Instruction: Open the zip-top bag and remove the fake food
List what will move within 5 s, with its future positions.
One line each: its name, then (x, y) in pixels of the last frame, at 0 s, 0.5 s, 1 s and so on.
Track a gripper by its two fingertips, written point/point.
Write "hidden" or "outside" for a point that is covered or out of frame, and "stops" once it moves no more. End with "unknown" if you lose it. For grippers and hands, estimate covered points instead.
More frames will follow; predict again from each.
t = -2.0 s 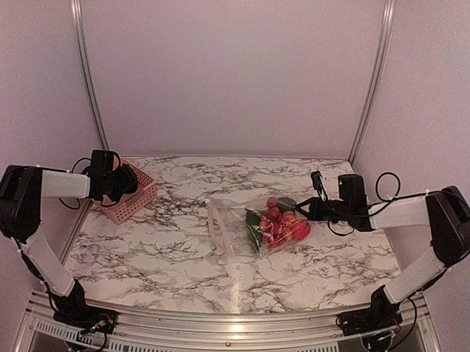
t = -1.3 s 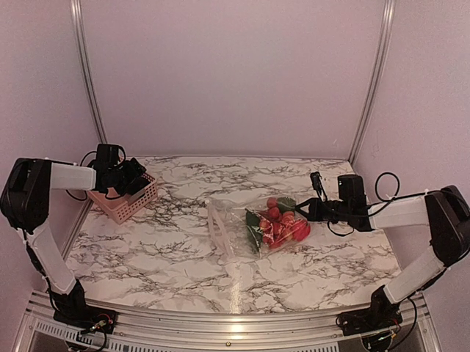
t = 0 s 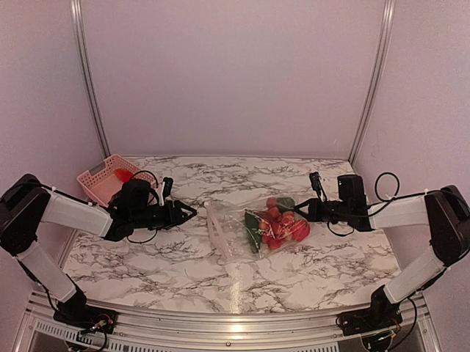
clear zip-top bag: (255, 226) (259, 227) (263, 228) (266, 228) (265, 227) (259, 229) (255, 228) stops
green cucumber: (253, 232) (251, 232) (250, 232) (248, 232) (240, 232) (218, 229) (184, 209) (144, 181) (122, 174) (111, 174) (110, 183)
round red fruit: (300, 230) (299, 233) (297, 236) stops
robot's left gripper: (188, 216)/(196, 213) (223, 224)/(230, 221) (236, 224)/(242, 221) (241, 228)/(252, 225) (238, 226)/(249, 225) (214, 227)/(223, 225) (186, 203)/(194, 199) (139, 177)/(146, 171) (106, 176)/(112, 168) (103, 170)/(109, 162) (103, 174)/(113, 161)
robot's right gripper: (295, 209)/(295, 209) (294, 215)/(294, 215) (291, 218)/(291, 218) (284, 220)/(285, 220) (282, 221)/(282, 221) (291, 218)/(291, 218) stops

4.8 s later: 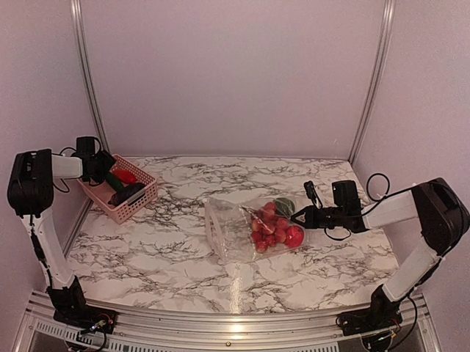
clear zip-top bag: (254, 228) (254, 228) (254, 228) (254, 228) (257, 228) (261, 229) (265, 228) stops
green cucumber: (112, 179) (104, 191) (101, 194) (101, 194) hidden hidden hidden (101, 194) (101, 194) hidden (101, 194)
bunch of red lychees: (269, 227) (269, 227) (269, 227) (269, 227) (269, 227) (269, 227) (270, 226) (270, 227) (267, 228) (254, 231) (231, 230)
robot's left gripper: (104, 172)/(113, 160) (105, 171)/(114, 158) (142, 184)/(150, 177) (182, 211)/(188, 208) (216, 230)/(220, 228) (238, 226)/(245, 223) (246, 224)/(253, 221) (257, 222)/(265, 218) (256, 223)/(261, 221) (240, 230)/(245, 228) (222, 225)/(227, 223)

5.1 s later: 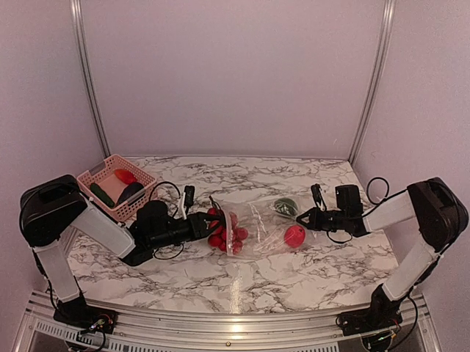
clear zip-top bag: (267, 228) (265, 226) (263, 226) (262, 226) (262, 226) (262, 226) (260, 227) (259, 228) stops
bunch of red lychees: (225, 230) (203, 213) (151, 182) (119, 171) (115, 181) (114, 190) stops
round red fruit: (295, 236) (295, 235) (295, 235) (295, 235) (295, 235) (295, 236) (294, 236) (293, 237) (292, 236) (278, 233) (271, 231)
round dark green vegetable: (286, 208) (288, 208) (288, 208) (288, 208) (288, 208) (288, 208) (287, 209) (285, 210) (282, 210) (275, 213) (276, 211)
robot's left gripper: (219, 221)/(223, 219) (196, 199)/(203, 197) (142, 166)/(149, 161) (110, 154)/(117, 148) (107, 173)/(113, 167) (101, 170)/(115, 157) (131, 177)/(144, 168) (179, 205)/(186, 203) (210, 233)/(214, 233) (219, 239)/(223, 239) (222, 237)/(228, 235)
robot's right gripper: (298, 219)/(298, 219) (299, 219)/(299, 219) (299, 219)/(299, 219) (299, 219)/(299, 219) (299, 219)/(299, 219) (298, 220)/(298, 220) (297, 219)/(297, 219) (296, 219)/(296, 219) (293, 218)/(293, 218) (287, 211)/(289, 212) (289, 221)/(297, 222)

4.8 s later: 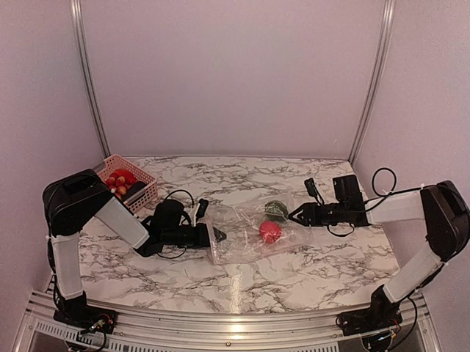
clear zip-top bag: (257, 231) (258, 232) (258, 237) (258, 242) (254, 243) (250, 248) (258, 246) (261, 241) (254, 241) stops
round red fruit: (269, 232) (274, 231) (265, 237) (260, 241) (252, 242) (241, 247) (228, 246) (209, 236) (157, 195) (125, 172) (124, 169)
round dark green vegetable: (276, 211) (277, 210) (269, 214) (263, 216) (254, 219) (248, 222) (258, 218) (267, 216) stops
robot's left gripper: (220, 238)/(226, 237) (227, 233)/(234, 231) (239, 239)/(246, 238) (248, 245)/(257, 247) (243, 240)/(255, 253) (242, 243)/(252, 258) (228, 242)/(240, 255) (214, 235)/(226, 248) (158, 195)/(171, 195) (120, 174)/(134, 166) (119, 169)/(132, 161)
robot's right gripper: (289, 217)/(298, 218) (284, 222)/(289, 222) (275, 234)/(275, 234) (267, 234)/(267, 234) (257, 240)/(257, 240) (252, 244)/(252, 244) (271, 232)/(272, 232) (282, 227)/(282, 227) stops

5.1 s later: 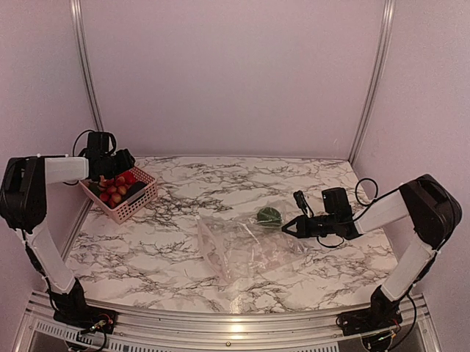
clear zip-top bag: (252, 244) (250, 246) (249, 246) (249, 246) (249, 246) (251, 246) (254, 246) (257, 242) (261, 245) (261, 250) (260, 253)
round red fruit: (123, 169) (133, 180) stops
round dark green vegetable: (269, 218) (268, 219) (267, 219) (267, 219) (267, 219) (266, 220) (262, 222) (243, 245) (244, 246) (247, 244) (239, 248)
robot's left gripper: (120, 168)/(134, 160) (121, 173)/(138, 163) (137, 190)/(150, 184) (166, 212)/(175, 213) (191, 243)/(196, 248) (209, 246)/(214, 252) (221, 242)/(229, 249) (221, 238)/(232, 250) (232, 240)/(245, 258) (236, 236)/(251, 255) (237, 238)/(250, 256)
robot's right gripper: (283, 229)/(283, 229) (282, 230)/(282, 230) (278, 231)/(284, 231) (279, 211)/(289, 212) (276, 206)/(287, 208) (272, 211)/(280, 212) (271, 212)/(271, 212) (271, 203)/(272, 203) (268, 213)/(268, 213) (258, 228)/(258, 228) (247, 240)/(247, 240)

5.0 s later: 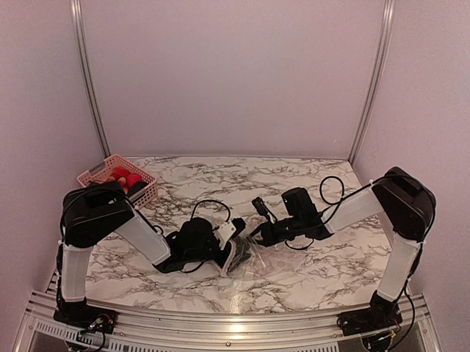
round dark green vegetable: (238, 248) (224, 248) (202, 244) (149, 184) (120, 168) (113, 161) (121, 169) stops
robot's left gripper: (237, 238)/(250, 256) (225, 239)/(235, 256) (206, 235)/(218, 251) (151, 184)/(166, 187) (116, 169)/(129, 161) (111, 163)/(124, 153) (110, 172)/(128, 162) (154, 178)/(171, 174) (192, 194)/(202, 196) (204, 209)/(211, 212) (210, 216)/(210, 216)
robot's right gripper: (247, 240)/(247, 240) (263, 225)/(263, 225) (285, 215)/(285, 215) (286, 215)/(287, 215) (286, 215)/(286, 215) (286, 215)/(286, 215) (286, 213)/(286, 213) (287, 208)/(287, 208) (288, 204)/(288, 204) stops

